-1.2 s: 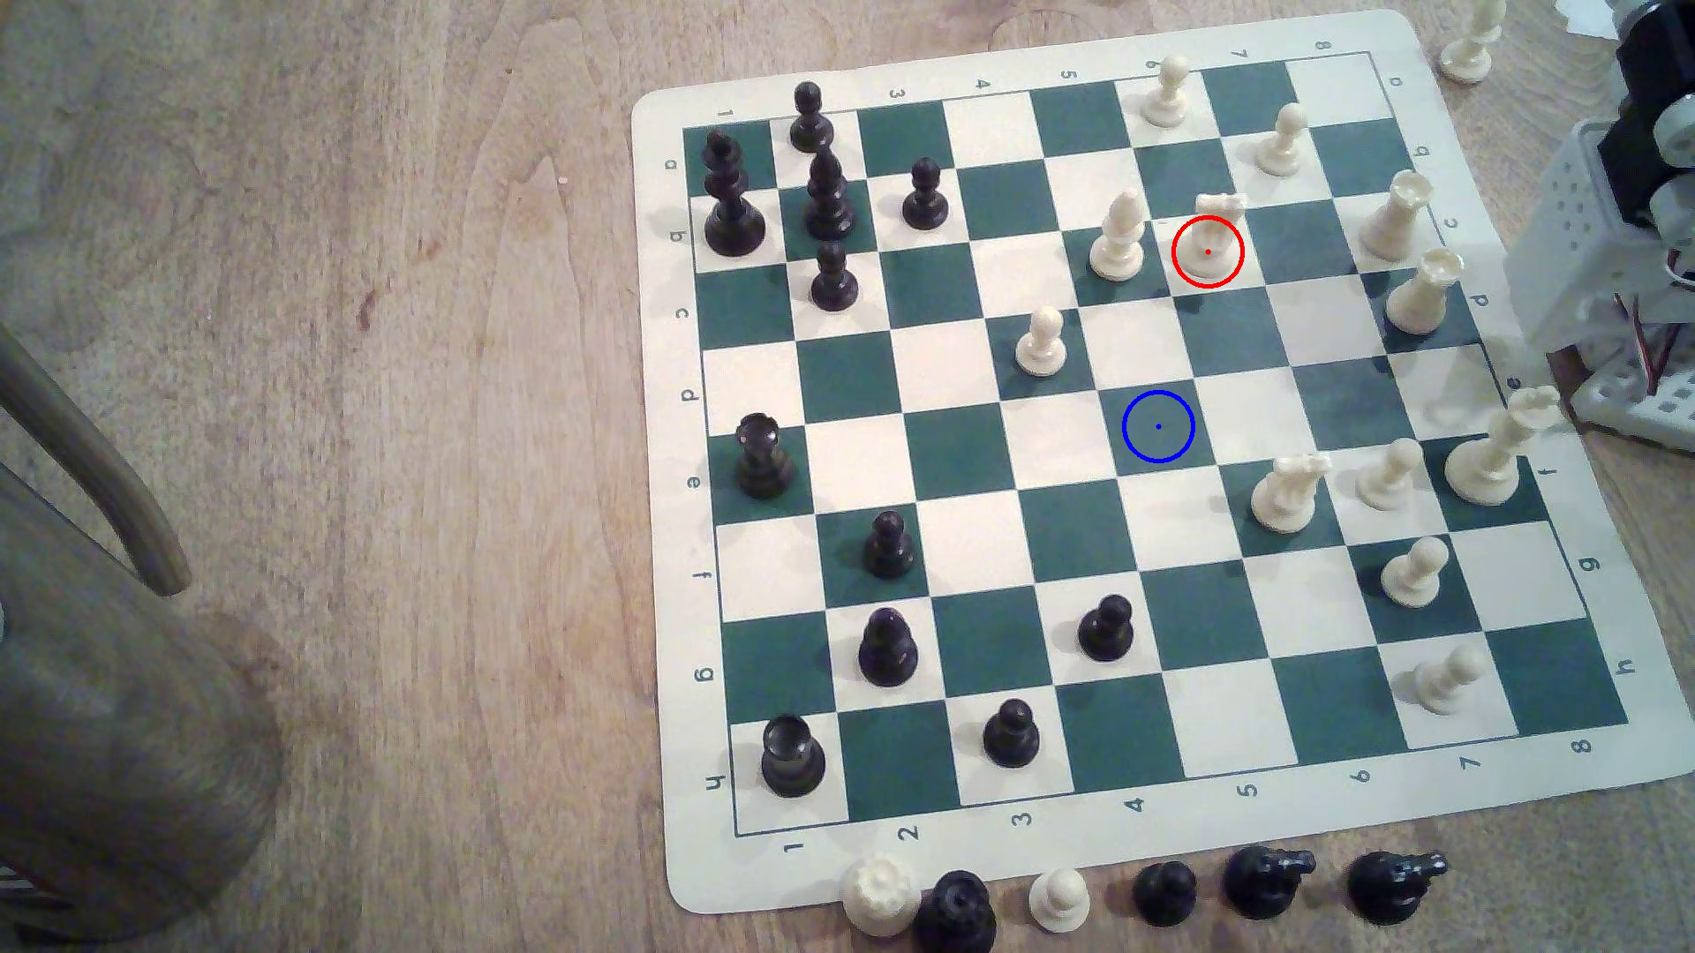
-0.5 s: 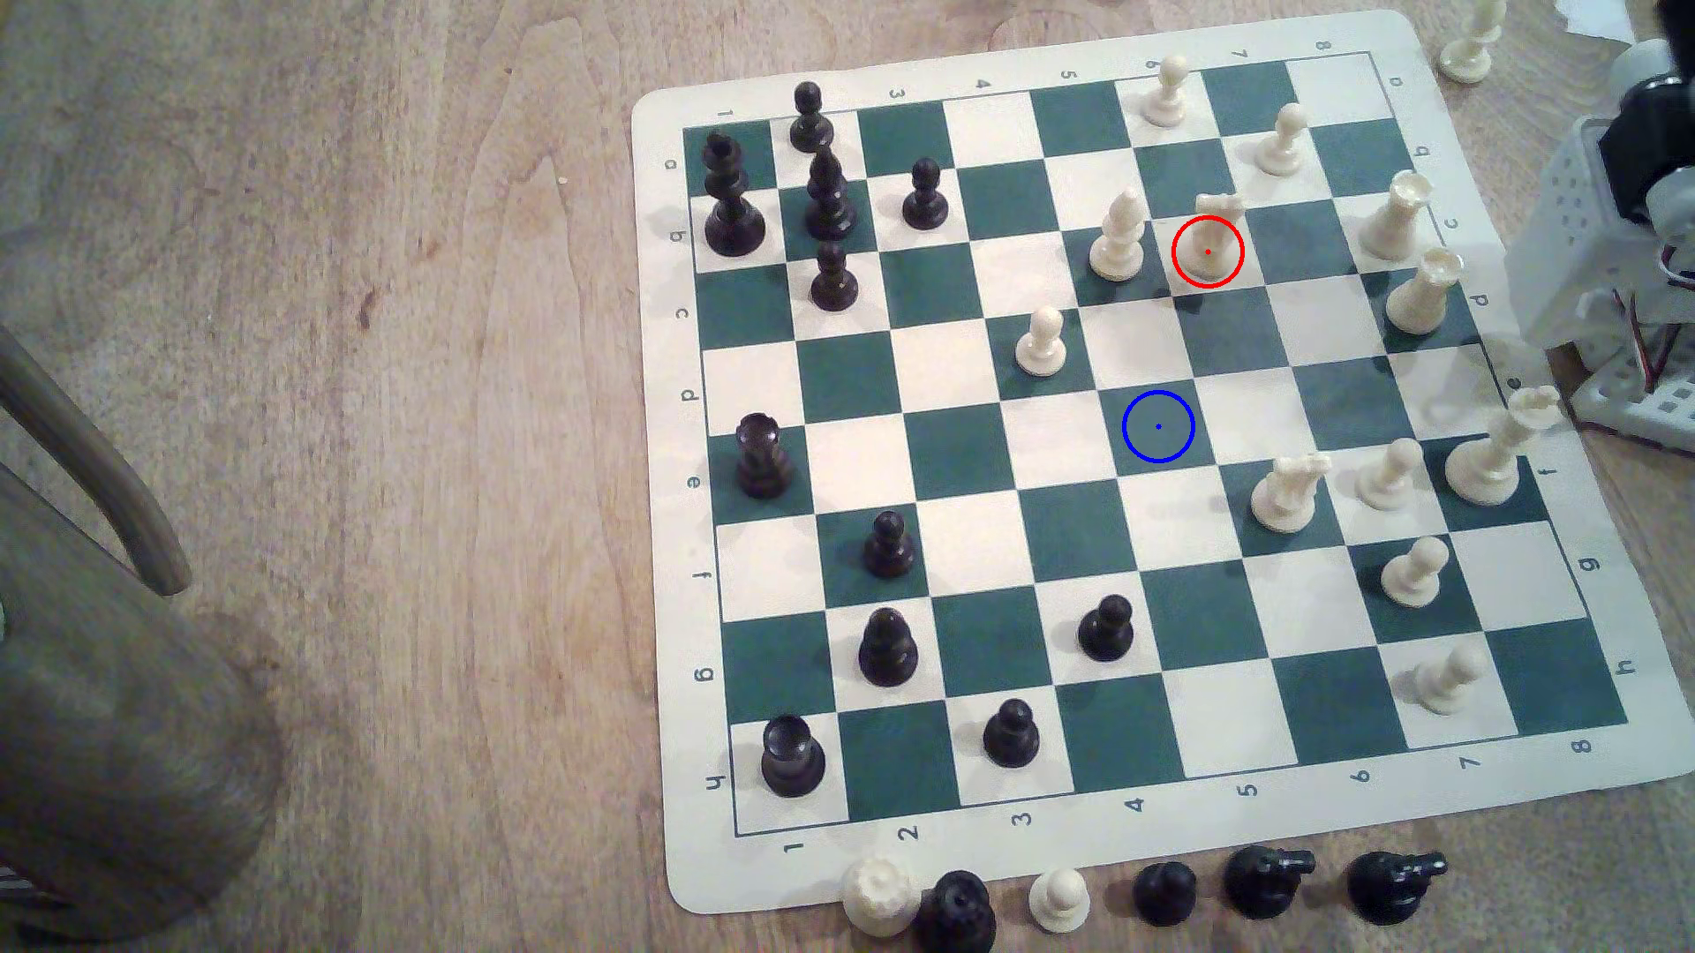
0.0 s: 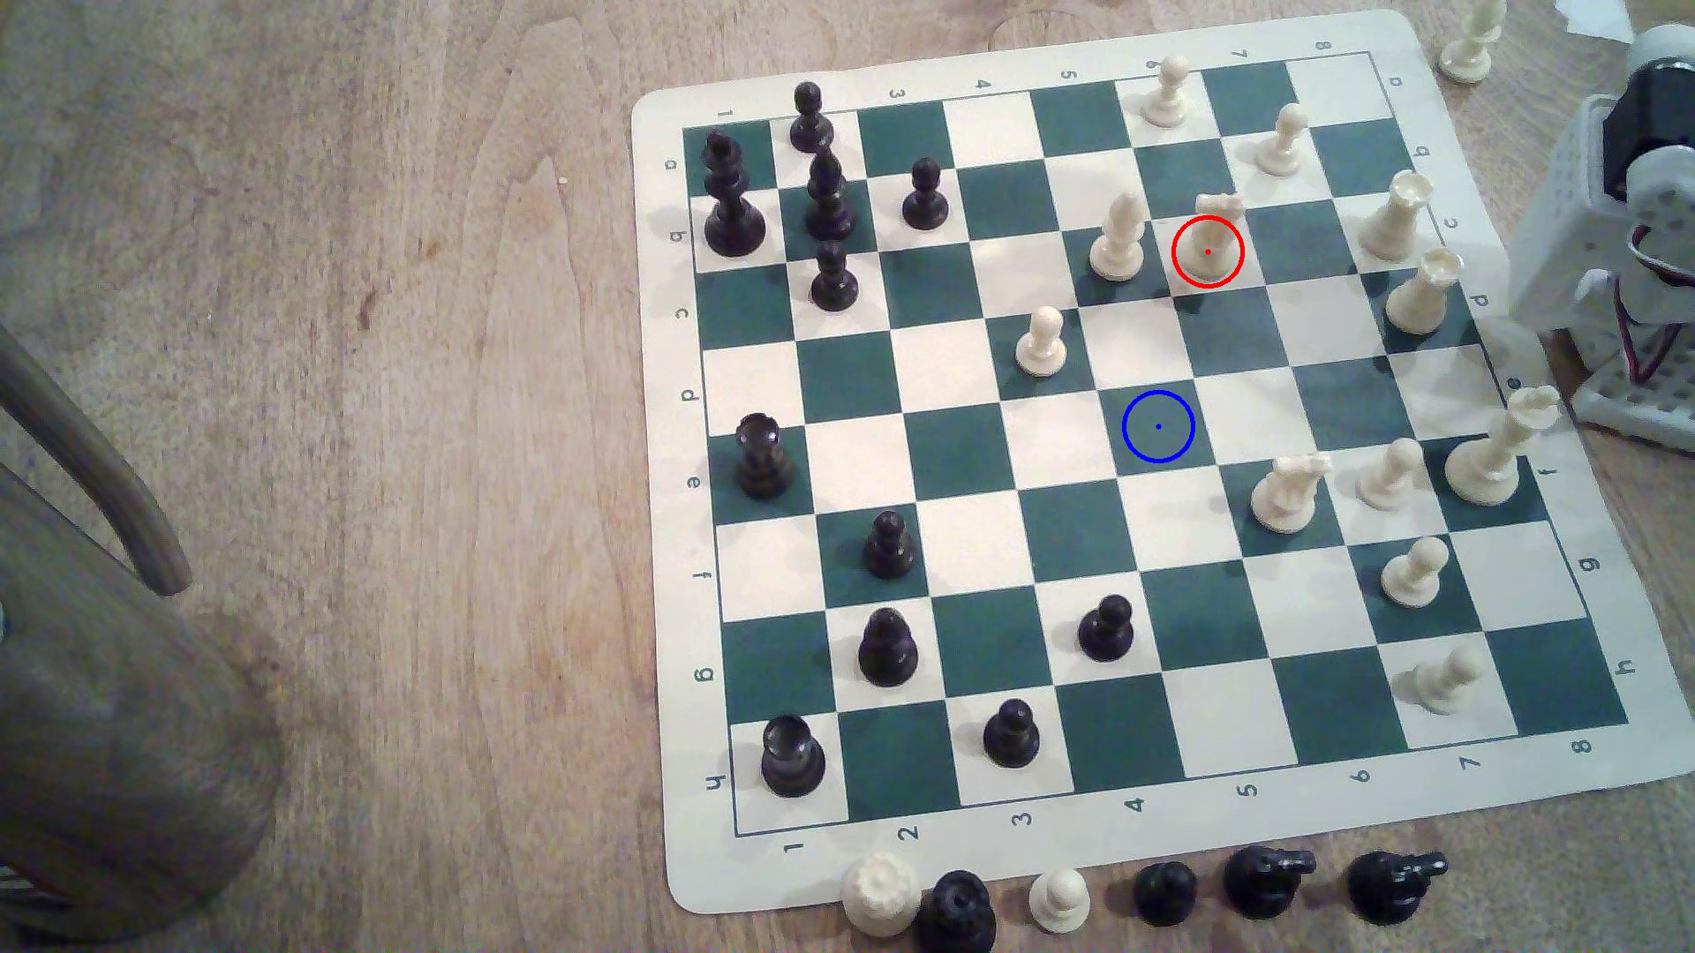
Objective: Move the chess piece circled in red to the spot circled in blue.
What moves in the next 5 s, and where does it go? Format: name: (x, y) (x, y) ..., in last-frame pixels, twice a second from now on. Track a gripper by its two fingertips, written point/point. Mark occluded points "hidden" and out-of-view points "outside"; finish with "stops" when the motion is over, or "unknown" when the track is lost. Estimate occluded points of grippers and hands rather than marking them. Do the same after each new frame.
gripper: outside outside outside (1258, 27)/(1250, 76) (1307, 148)/(1306, 197) (1302, 209)/(1309, 259) (1270, 205)/(1275, 254) (1232, 201)/(1235, 249) (1201, 187)/(1202, 236) (1192, 206)/(1192, 241) (1196, 212)/(1197, 232)

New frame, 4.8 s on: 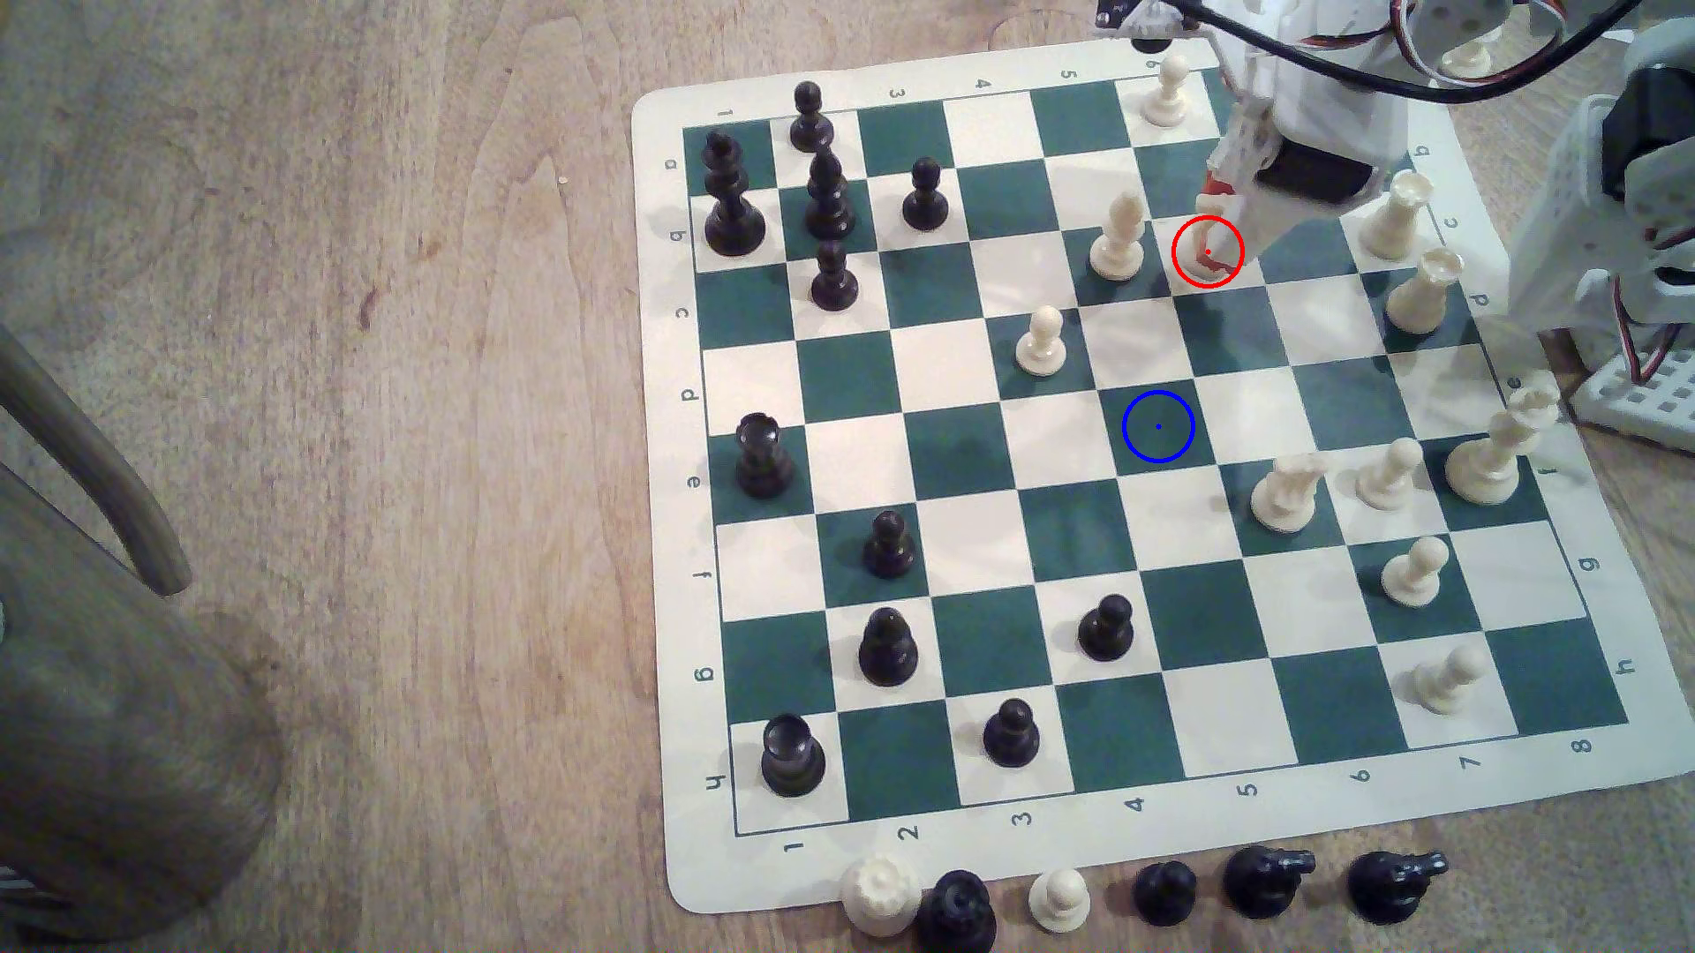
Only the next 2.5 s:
white chess knight: (1210, 241) (1210, 241) (1224, 212) (1195, 185) (1168, 320) (1155, 386)
gripper: (1195, 212)/(1195, 245) (1210, 225)/(1210, 233) (1237, 199)/(1238, 206) (1219, 156)/(1220, 163) (1179, 308)/(1181, 316) (1170, 381)/(1172, 389)

